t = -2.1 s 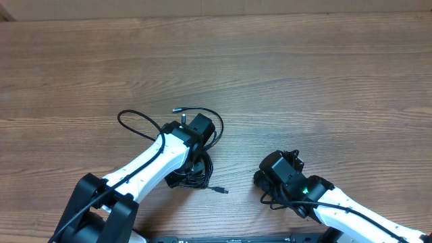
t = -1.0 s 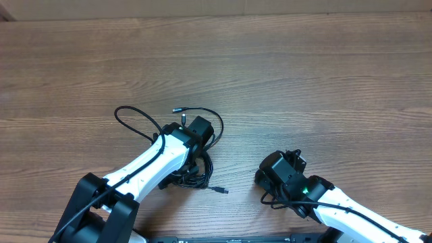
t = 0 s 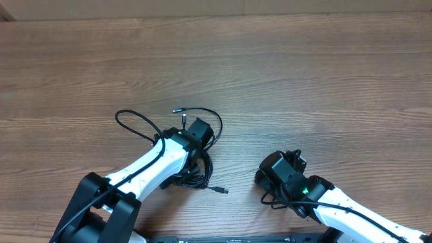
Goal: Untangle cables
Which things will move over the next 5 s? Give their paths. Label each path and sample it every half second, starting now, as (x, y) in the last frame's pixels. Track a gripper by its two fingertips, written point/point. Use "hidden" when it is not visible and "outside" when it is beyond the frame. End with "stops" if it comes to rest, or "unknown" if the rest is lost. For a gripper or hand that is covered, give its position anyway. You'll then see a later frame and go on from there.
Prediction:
black cable with silver plugs: (201, 150) (205, 148) (205, 148) (198, 146) (202, 144) (206, 147) (210, 150) (215, 150) (205, 151) (209, 150) (233, 140)
black USB cable: (198, 170) (204, 168) (204, 166) (198, 159) (202, 152) (207, 152) (211, 152) (215, 151) (208, 155) (211, 153) (226, 132)
thin black USB cable: (196, 161) (202, 158) (203, 157) (197, 151) (201, 145) (204, 145) (206, 145) (208, 145) (202, 145) (204, 142) (224, 128)
robot's left gripper: (162, 180)/(182, 171) (171, 175)/(191, 166) (184, 167)/(184, 167) (180, 160)/(180, 160) (197, 151)/(197, 151) (207, 154)/(207, 154) (211, 156)/(212, 155) (201, 148)/(201, 147) (199, 146)/(199, 146) (208, 137)/(209, 137) (185, 104)/(185, 104)
robot's right gripper: (261, 177)/(276, 187) (261, 177)/(276, 187) (261, 177)/(275, 187) (222, 185)/(235, 187) (218, 175)/(228, 180) (225, 169)/(235, 176) (235, 170)/(247, 179) (251, 168)/(269, 178) (237, 162)/(252, 170) (230, 176)/(248, 183) (285, 154)/(301, 170)

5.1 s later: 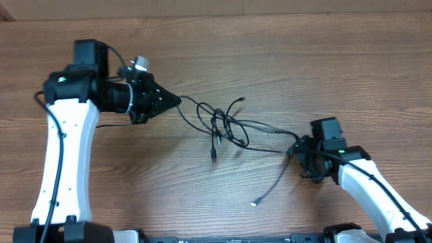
black cable with silver plugs: (238, 138) (231, 139) (206, 139) (205, 138) (206, 138) (214, 137) (243, 132) (271, 128) (270, 123) (261, 123) (258, 128)
black USB cable: (229, 128) (223, 132) (200, 134) (201, 136) (202, 136) (209, 134) (230, 127) (252, 122) (244, 123) (237, 124) (235, 124)
thin black USB cable: (228, 125) (225, 127) (201, 126) (202, 126) (203, 126) (209, 126) (230, 123) (251, 121) (240, 117) (225, 114) (222, 112)
robot's left gripper: (179, 100)/(180, 99) (176, 105)/(176, 105) (165, 103)/(165, 103) (167, 106)/(167, 106) (177, 109)/(177, 109) (184, 111)/(184, 111) (187, 108)/(187, 107) (199, 87)/(199, 86) (160, 100)/(161, 100) (165, 93)/(165, 93) (147, 126)/(180, 116)
robot's right gripper: (294, 152)/(310, 169) (315, 144)/(332, 162) (302, 135)/(319, 156) (231, 144)/(239, 159) (213, 140)/(216, 155) (212, 144)/(213, 149) (224, 158)/(224, 158) (316, 156)/(316, 156) (349, 134)/(349, 134) (321, 134)/(321, 134) (318, 142)/(337, 155)

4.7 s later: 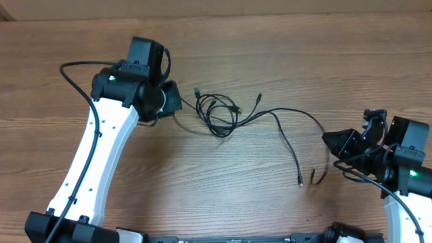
black cable with silver plugs: (261, 125) (256, 130) (254, 133) stops
black USB cable: (239, 125) (232, 123) (228, 122) (228, 122) (228, 122) (228, 122) (228, 122) (228, 122) (228, 121) (230, 119) (230, 118)
robot's left gripper: (171, 109)/(171, 109) (150, 129)/(184, 115) (172, 152)/(207, 146) (149, 153)/(188, 145) (133, 159)/(169, 139) (108, 180)/(141, 150) (123, 168)/(153, 139) (169, 150)/(198, 129) (190, 131)/(220, 120) (200, 104)/(231, 98) (212, 112)/(228, 109)
robot's right gripper: (324, 139)/(326, 140) (314, 147)/(337, 166) (308, 151)/(329, 172) (312, 159)/(335, 182) stops

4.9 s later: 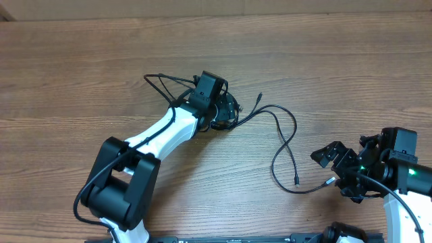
black USB cable: (230, 118) (231, 118) (233, 117) (236, 115) (237, 115) (237, 115) (237, 115) (238, 114) (239, 118) (238, 122) (237, 123)
robot's left gripper: (210, 111)/(230, 107) (208, 118)/(236, 112) (205, 117)/(237, 113) (177, 127)/(212, 120) (187, 128)/(216, 113) (205, 114)/(229, 103) (211, 117)/(228, 110) (210, 124)/(227, 116) (213, 133)/(214, 133) (192, 127)/(220, 115) (191, 127)/(217, 119)

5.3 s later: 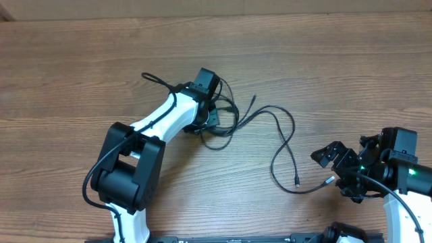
black cable with silver plugs: (253, 134) (242, 148) (237, 149) (237, 152) (238, 153) (238, 150) (238, 144) (238, 144) (243, 146) (273, 153) (280, 157)
black USB cable: (236, 123) (224, 133) (216, 134) (216, 138) (215, 139) (214, 137) (217, 133) (211, 129) (216, 138) (254, 139) (263, 147)
thin black USB cable: (217, 114) (209, 122) (203, 121) (201, 127) (200, 127) (200, 124) (203, 118) (199, 113) (202, 118) (244, 110) (256, 116)
robot's left gripper: (203, 127)/(205, 127) (189, 122)/(189, 122) (159, 122)/(193, 113) (186, 117)/(213, 116) (205, 128)/(225, 129) (211, 136)/(211, 136) (212, 111)/(212, 111) (203, 106)/(203, 106) (201, 123)/(201, 123) (240, 130)/(240, 130) (255, 141)/(255, 141)
robot's right gripper: (312, 160)/(336, 182) (312, 160)/(336, 182) (312, 160)/(336, 182) (312, 160)/(336, 182) (312, 160)/(336, 182) (312, 160)/(336, 182) (312, 160)/(336, 182) (314, 154)/(338, 175) (316, 147)/(339, 168) (284, 140)/(302, 147) (251, 135)/(276, 134)

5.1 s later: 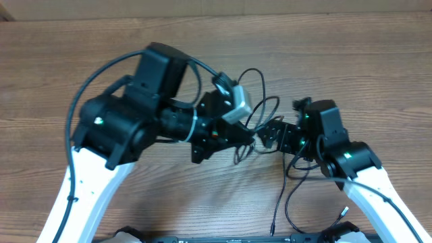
black cable with silver plugs: (281, 158) (250, 154) (244, 161) (244, 161) (244, 161) (244, 161) (259, 147) (255, 137) (246, 128) (242, 125) (239, 122)
black USB cable: (263, 148) (216, 140) (203, 151) (203, 151) (203, 151) (203, 151) (207, 147) stops
thin black USB cable: (257, 118) (226, 111) (218, 125) (220, 125) (220, 125) (220, 125) (219, 119) stops
robot's left gripper: (251, 137)/(251, 138) (197, 96)/(202, 102) (190, 92)/(220, 98) (200, 117)/(229, 122) (211, 129)/(235, 134) (233, 142)/(233, 142) (246, 76)/(247, 76) (235, 47)/(236, 47) (222, 51)/(223, 51) (223, 49)/(223, 49) (200, 58)/(200, 58)
robot's right gripper: (262, 134)/(291, 141) (293, 126)/(320, 144) (286, 141)/(314, 157) (286, 145)/(314, 162) (286, 147)/(314, 164) (286, 147)/(314, 164) (276, 145)/(304, 161) (244, 137)/(263, 132) (210, 129)/(232, 108) (210, 112)/(231, 93) (227, 104)/(228, 104)

